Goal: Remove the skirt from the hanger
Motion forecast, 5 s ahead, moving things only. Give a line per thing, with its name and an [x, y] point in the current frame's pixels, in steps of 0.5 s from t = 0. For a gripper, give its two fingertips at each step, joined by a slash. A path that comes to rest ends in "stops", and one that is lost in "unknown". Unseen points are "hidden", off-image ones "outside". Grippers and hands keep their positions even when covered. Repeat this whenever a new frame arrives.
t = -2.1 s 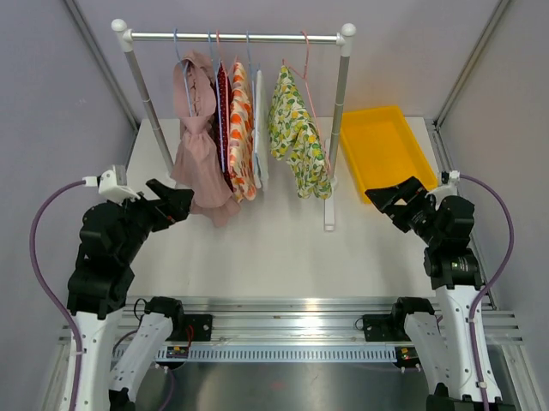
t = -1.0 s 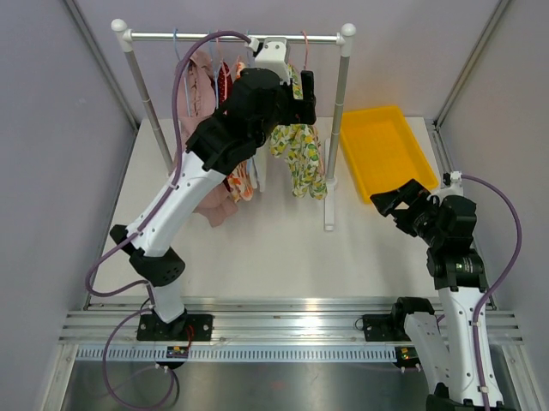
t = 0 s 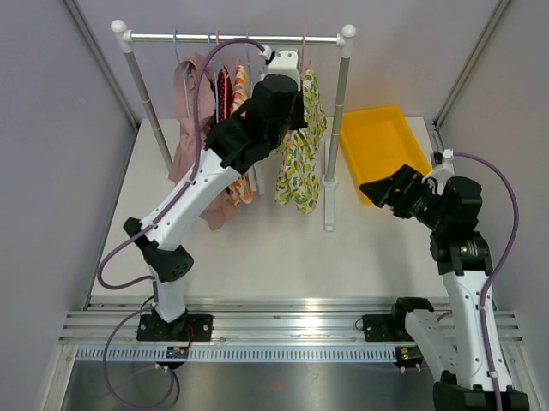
lemon-print skirt: [300, 144] [282, 146] [284, 151] [276, 156] [310, 184] [369, 193] [391, 137] [374, 135] stops
white skirt: [258, 134] [254, 134] [254, 134] [246, 133] [258, 136] stops
pink wire hanger: [300, 104] [286, 96] [284, 101] [273, 106] [257, 100] [261, 148] [260, 155] [288, 120] [312, 86] [308, 100] [307, 96]
robot's left gripper: [299, 106]/[299, 106] [289, 102]/[289, 102] [287, 107]/[287, 107] [275, 111]/[275, 111] [249, 91]/[249, 91] [260, 152]/[260, 152] [256, 162]/[256, 162] [290, 118]/[291, 118] [316, 88]/[317, 88] [294, 110]/[317, 111] [214, 100]/[251, 97]
robot's right gripper: [361, 186]/[380, 194] [302, 191]/[328, 183] [281, 197]/[302, 191] [295, 210]/[295, 210] [335, 233]/[335, 233] [396, 97]/[396, 97] [421, 59]/[421, 59] [353, 175]/[379, 185] [346, 189]/[370, 198] [345, 193]/[369, 202] [345, 200]/[369, 208]

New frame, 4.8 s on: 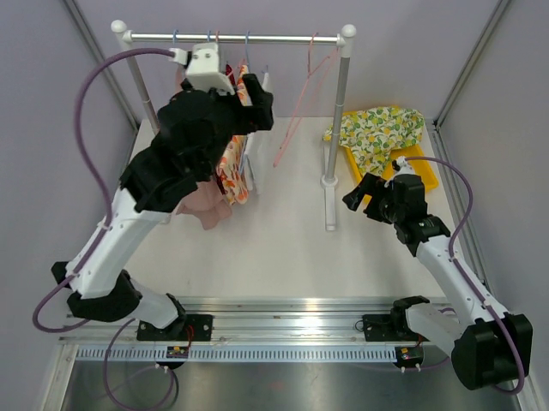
white skirt: [258, 134] [259, 134] [260, 133] [256, 136] [250, 137] [244, 138] [240, 139] [277, 154] [326, 172] [375, 190] [380, 176]
blue wire hanger: [252, 104] [252, 104] [254, 103] [251, 94] [236, 93] [228, 98] [224, 102] [224, 106] [224, 110] [225, 113] [238, 104]
robot's left gripper: [235, 98]/[272, 96] [230, 109]/[263, 108] [249, 108]/[258, 107] [254, 104]/[254, 104] [236, 96]/[237, 96] [234, 107]/[234, 107] [229, 109]/[229, 109] [228, 114]/[229, 114] [226, 106]/[227, 106] [228, 120]/[228, 120] [230, 118]/[230, 118]
robot's right gripper: [345, 198]/[369, 207] [347, 202]/[371, 211] [347, 207]/[371, 216] [314, 200]/[340, 200] [242, 191]/[271, 179] [235, 191]/[265, 179] [234, 191]/[244, 187] [259, 214]/[259, 214] [309, 233]/[309, 233] [383, 145]/[383, 145] [439, 66]/[439, 66]

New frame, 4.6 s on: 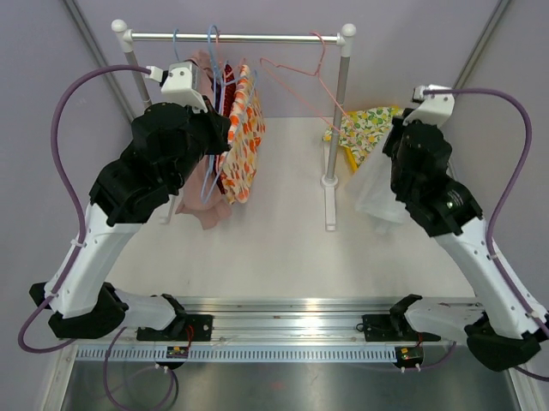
white skirt: [381, 182] [379, 174] [378, 167] stops
orange floral skirt: [242, 139] [242, 139] [242, 139] [242, 139] [241, 139] [241, 139] [241, 139] [242, 139] [252, 139] [260, 143] [250, 155]
pink wire hanger: [305, 86] [307, 88] [309, 90] [322, 88] [306, 98] [324, 98] [316, 96] [318, 95] [318, 93] [313, 98] [316, 98]
blue wire hanger: [225, 114] [243, 100] [261, 86] [287, 95] [292, 100] [294, 103] [292, 96] [297, 97] [299, 93] [293, 100] [293, 100]
pink wire hanger: [227, 103] [227, 103] [227, 103] [227, 103] [227, 103] [227, 103] [227, 103] [228, 102] [236, 99] [248, 93] [245, 105]
robot's left gripper: [228, 120]/[229, 120] [232, 117]/[232, 117] [259, 101]/[259, 101] [288, 108]/[290, 108] [229, 109]/[259, 107] [219, 118]/[247, 116] [215, 119]/[242, 117] [221, 121]/[242, 119] [236, 117]/[236, 117] [247, 104]/[247, 104] [244, 118]/[244, 118]
robot's right gripper: [403, 123]/[403, 123] [425, 82]/[425, 82] [368, 176]/[396, 186] [368, 185]/[395, 197] [368, 190]/[394, 202] [369, 195]/[396, 207] [369, 200]/[396, 212] [369, 200]/[396, 213] [353, 192]/[379, 199] [250, 210]/[277, 189] [232, 198]/[256, 181]

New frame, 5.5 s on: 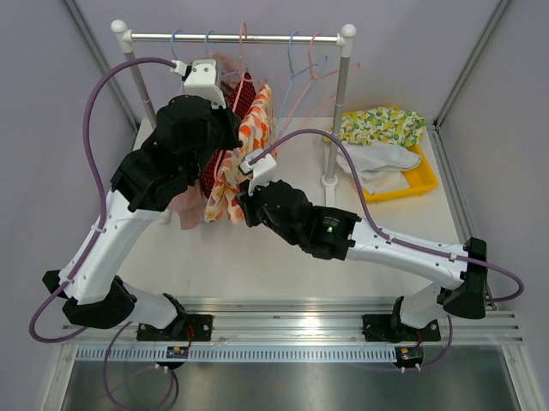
orange floral skirt: [243, 158] [262, 178] [322, 228] [376, 205] [373, 185] [377, 180] stops
red polka-dot skirt: [226, 135] [232, 135] [233, 134] [232, 135] [233, 134] [230, 134] [229, 134] [228, 134] [229, 134] [217, 144] [218, 146]
pink wire hanger: [239, 106] [238, 114] [230, 106] [232, 109] [240, 104] [263, 95] [269, 95] [260, 97] [269, 91] [270, 93] [271, 98]
blue wire hanger: [214, 101] [216, 101] [217, 101] [216, 101] [217, 101] [216, 101] [215, 101] [215, 101] [211, 101] [201, 97] [196, 101]
robot's left gripper: [238, 119]/[239, 119] [237, 124]/[237, 124] [225, 119]/[225, 119] [227, 126]/[227, 126] [236, 120]/[237, 120] [267, 104]/[267, 104] [221, 101]/[250, 100] [189, 105]/[216, 102] [212, 110]/[212, 110] [200, 98]/[200, 98] [199, 104]/[199, 104]
robot's right gripper: [237, 196]/[237, 196] [285, 264]/[285, 264] [350, 190]/[350, 190] [429, 103]/[429, 103] [376, 134]/[402, 143] [356, 179]/[383, 189] [360, 183]/[388, 193] [362, 190]/[390, 200] [362, 192]/[390, 201] [300, 185]/[331, 180] [207, 203]/[241, 185]

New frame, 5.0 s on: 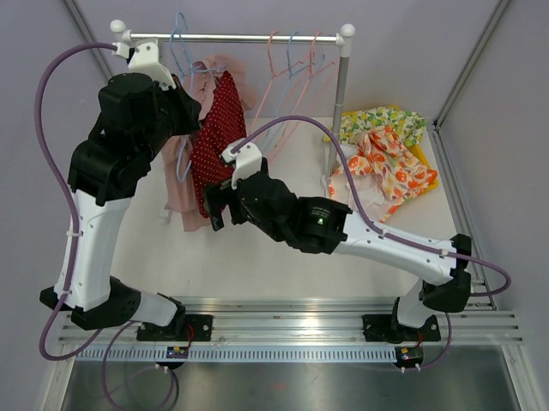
red polka-dot skirt: [218, 146] [212, 152] [218, 162] [264, 219] [355, 214] [402, 154] [381, 137] [384, 146] stops
dusty pink ruffled skirt: [201, 141] [199, 133] [203, 134] [206, 135] [205, 134] [207, 134] [210, 133] [214, 123] [221, 136] [215, 139] [210, 143]
pink wire hanger: [304, 97] [311, 99] [310, 99] [316, 99] [313, 97] [316, 95] [316, 95] [319, 93] [318, 96] [315, 99] [313, 102]
blue wire hanger: [196, 101] [189, 110] [192, 117] [186, 109] [186, 115] [192, 114] [203, 102] [234, 91] [244, 103] [239, 101] [233, 100]
blue wire hanger: [184, 98] [181, 96] [182, 96] [184, 96] [184, 96] [185, 96] [188, 94] [194, 86] [196, 95] [191, 98] [186, 102]
robot's left gripper: [199, 104]/[199, 104] [190, 113]/[190, 113] [187, 117]/[187, 117] [183, 110]/[183, 110] [184, 118]/[184, 118] [189, 121]/[189, 121] [208, 105]/[208, 105] [244, 96]/[244, 96] [248, 109]/[248, 109] [228, 94]/[229, 94] [245, 110]/[245, 109]
robot's right gripper: [207, 203]/[241, 185] [200, 203]/[218, 193] [237, 224]/[237, 224] [284, 252]/[284, 252] [393, 167]/[393, 167] [448, 61]/[448, 61] [372, 170]/[401, 179] [360, 194]/[387, 204] [361, 195]/[388, 206] [364, 196]/[392, 208] [365, 198]/[393, 209]

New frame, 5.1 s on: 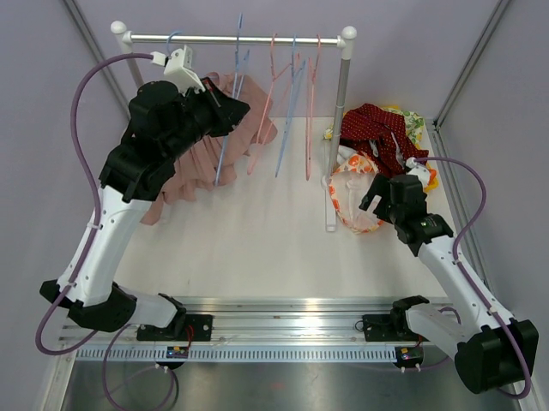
dusty pink ruffled skirt: [208, 144] [216, 126] [212, 136] [207, 138] [205, 131] [196, 129] [186, 124] [184, 147] [185, 148] [184, 158] [188, 171]
pink wire hanger: [312, 103] [309, 96] [310, 94] [309, 96] [306, 97] [307, 95] [313, 96] [301, 97] [308, 101] [310, 104] [314, 103]
blue wire hanger: [232, 99] [263, 97] [262, 91] [269, 88] [257, 94] [258, 94] [258, 98] [267, 100] [258, 105] stops
blue wire hanger: [185, 103] [192, 90] [189, 95] [186, 96] [187, 90] [178, 82] [163, 73] [161, 89] [160, 94] [162, 112] [168, 128]
robot's left gripper: [248, 106]/[249, 106] [275, 104]/[275, 104] [248, 108]/[266, 104] [189, 106]/[221, 98] [167, 93]/[194, 85] [201, 88]/[201, 88] [176, 75]/[177, 75] [178, 90]/[178, 90] [177, 94]/[177, 94] [181, 115]/[181, 115] [174, 130]/[174, 130]
robot's right gripper: [365, 199]/[392, 210] [364, 200]/[392, 212] [365, 200]/[393, 212] [366, 201]/[394, 212] [364, 202]/[392, 213] [362, 203]/[390, 214] [334, 179]/[363, 182] [207, 209]/[238, 185] [176, 230]/[197, 213] [209, 249]/[209, 249] [206, 271]/[206, 271]

